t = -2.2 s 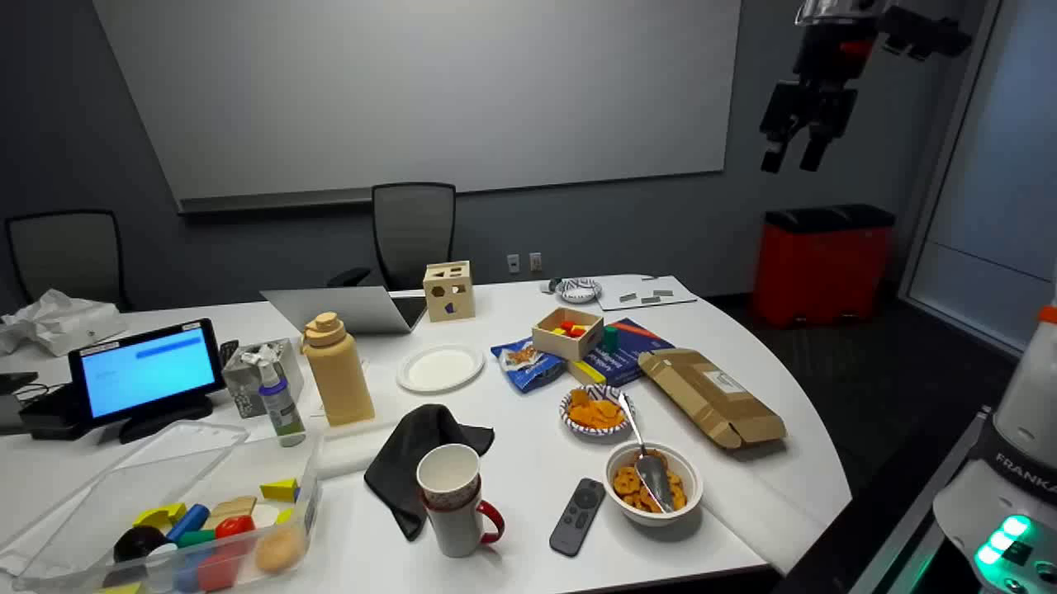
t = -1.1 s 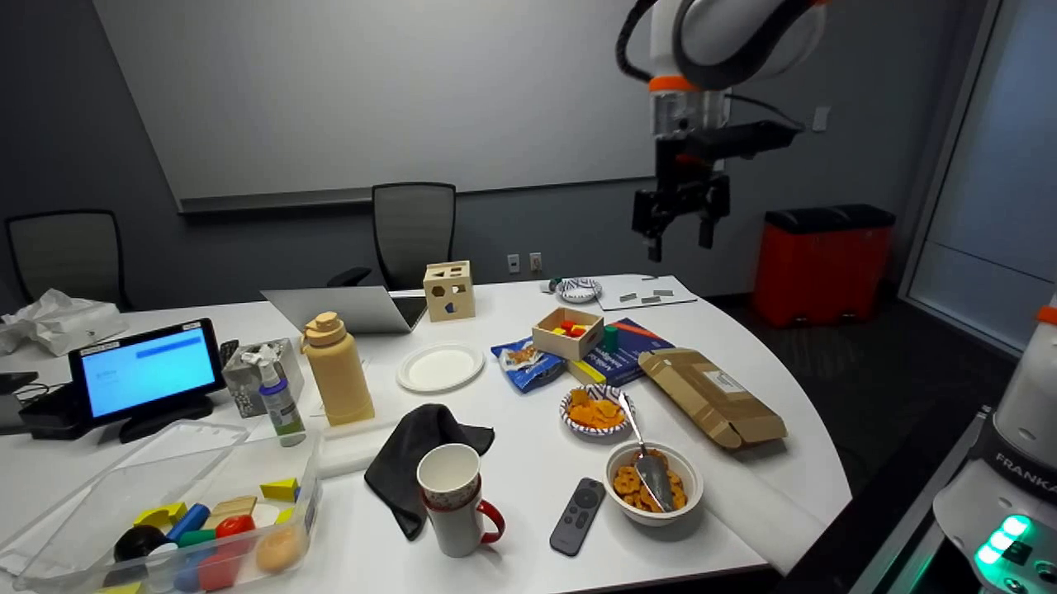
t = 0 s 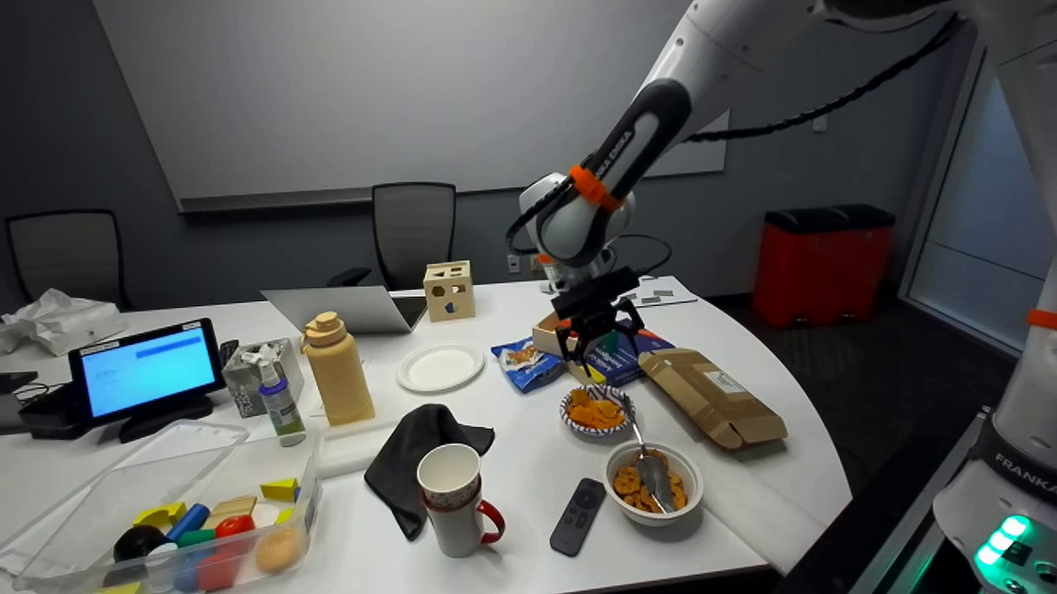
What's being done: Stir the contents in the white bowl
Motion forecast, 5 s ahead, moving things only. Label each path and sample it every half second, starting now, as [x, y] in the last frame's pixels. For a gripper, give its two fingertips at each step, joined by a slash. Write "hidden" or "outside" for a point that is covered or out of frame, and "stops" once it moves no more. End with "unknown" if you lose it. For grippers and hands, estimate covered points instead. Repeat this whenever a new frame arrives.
metal spoon: [647, 462] [647, 462] [647, 462] [647, 462] [647, 462] [652, 462] [667, 455] hidden hidden hidden hidden
gripper: [635, 353]/[592, 373] [633, 374]/[593, 398] [643, 387]/[607, 414] [660, 387]/[625, 414] [667, 390]/[635, 419] [663, 400]/[648, 413] [654, 406]/[653, 408] [636, 382]/[635, 383] [585, 360]/[584, 361] [577, 377]/[576, 378] [588, 353]/[586, 353]

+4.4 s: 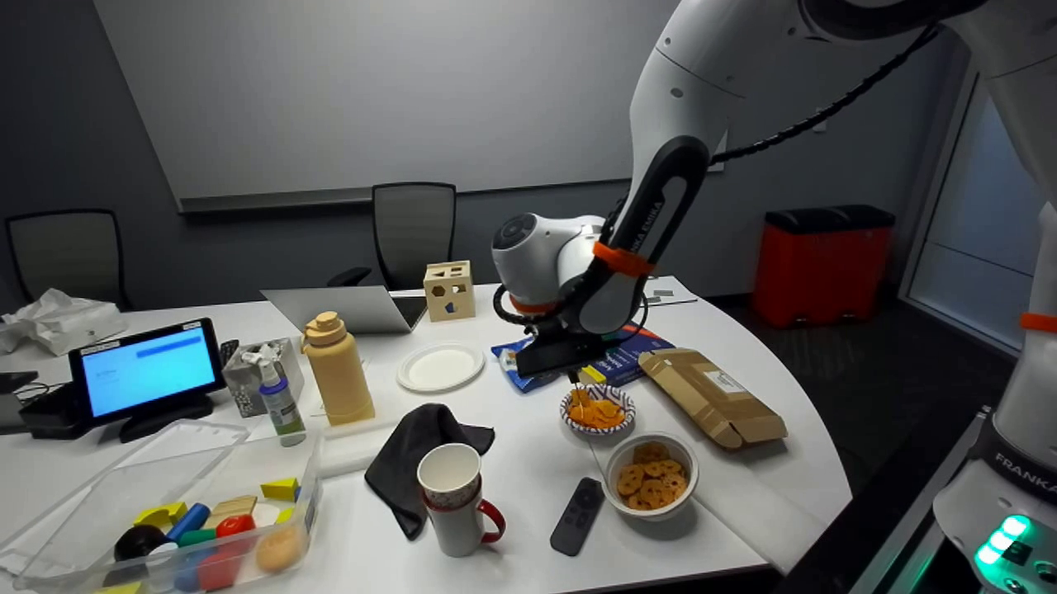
metal spoon: hidden hidden hidden [633, 445] [644, 445] [661, 450] [652, 449] [629, 447] [628, 449] [627, 447] [601, 443]
white bowl of pretzels: [649, 479] [651, 480] [653, 482] [654, 483] [655, 483] [665, 488] [652, 480] [628, 472] [627, 474] [627, 471] [603, 470]
dark gray remote control: [576, 516] [576, 516] [576, 516] [576, 516] [576, 516] [576, 516] [576, 516] [572, 516] [565, 516] [562, 518] [555, 521]
gripper: [575, 377]/[573, 377] [587, 360]/[585, 360] [599, 347]/[598, 347] [609, 360]/[607, 360] [624, 377]/[622, 377] [647, 389]/[646, 390] [628, 371]/[627, 372] [610, 376]/[609, 377] [604, 389]/[603, 389] [611, 370]/[609, 370] [585, 360]/[583, 360]

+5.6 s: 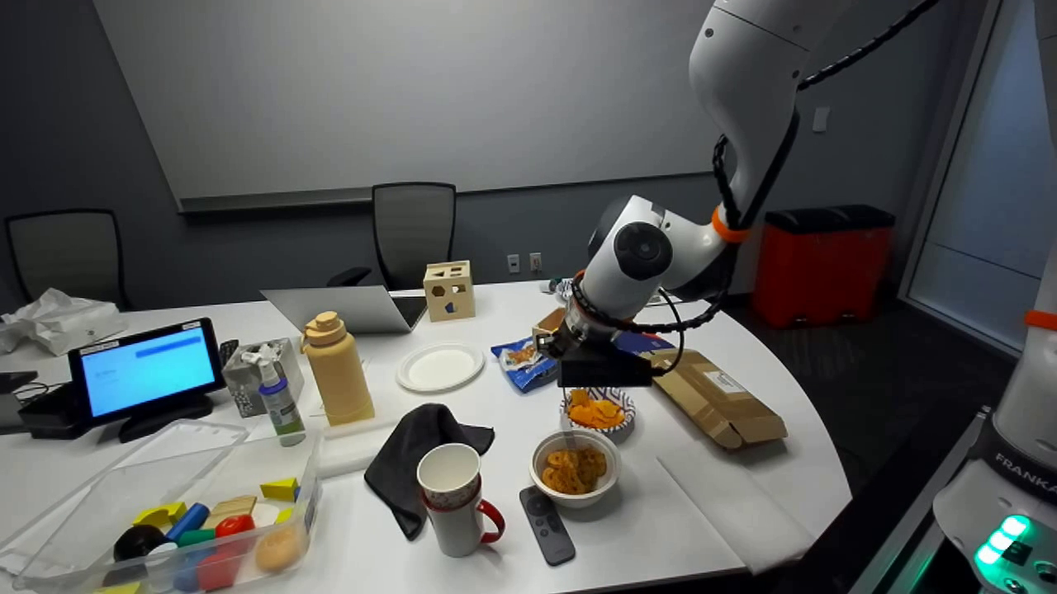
metal spoon: [570, 439] [584, 440] [589, 441] [578, 442] [567, 443] [567, 439] [578, 430] [581, 426] [586, 428] [591, 430] [614, 430]
white bowl of pretzels: [575, 469] [582, 468] [585, 466] [582, 465] [578, 464] [585, 461] [602, 456] [606, 457] [612, 457] [617, 457] [623, 457]
gripper: [559, 363]/[558, 363] [573, 391]/[572, 391] [578, 371]/[577, 371] [548, 350]/[546, 350] [538, 364]/[536, 364] [555, 382]/[554, 382] [576, 370]/[575, 370] [566, 351]/[565, 351] [557, 355]/[556, 355] [583, 374]/[581, 374] [587, 355]/[586, 355]

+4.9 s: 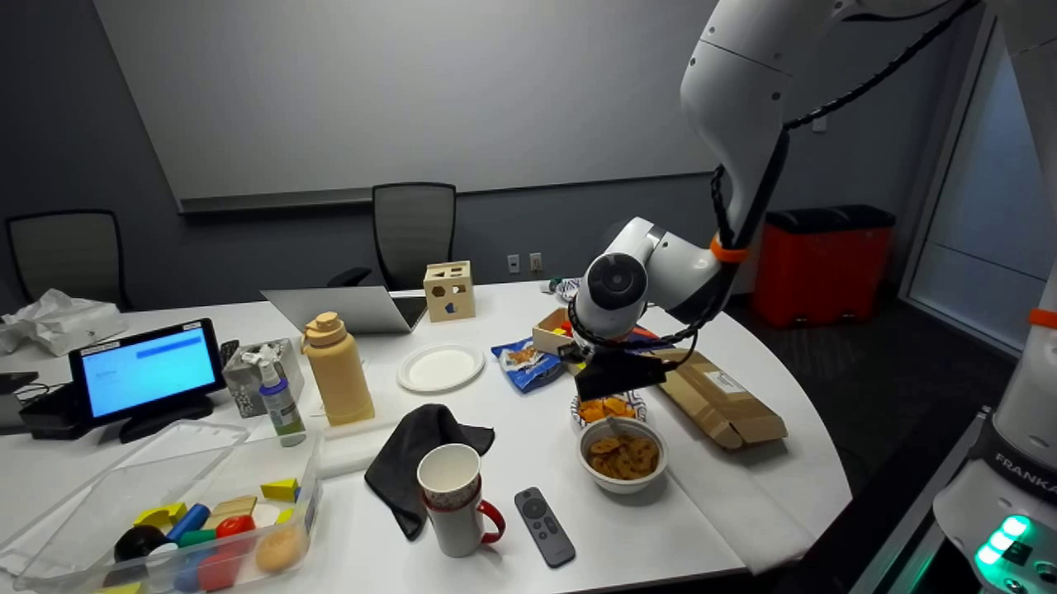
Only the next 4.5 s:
metal spoon: [614, 431] [609, 425] [597, 431] [606, 434] [631, 434] [647, 434] [643, 436] [636, 439] stops
white bowl of pretzels: [623, 457] [623, 457] [623, 457] [625, 457] [636, 455] [638, 458] [639, 460] [640, 463] stops
gripper: [588, 359]/[586, 359] [578, 344]/[577, 345] [572, 365]/[570, 365] [584, 375]/[583, 376] [601, 365]/[599, 365] [626, 365]/[624, 365] [624, 375]/[623, 375] [629, 390]/[627, 391] [627, 395]/[620, 396] [632, 387]/[599, 393]

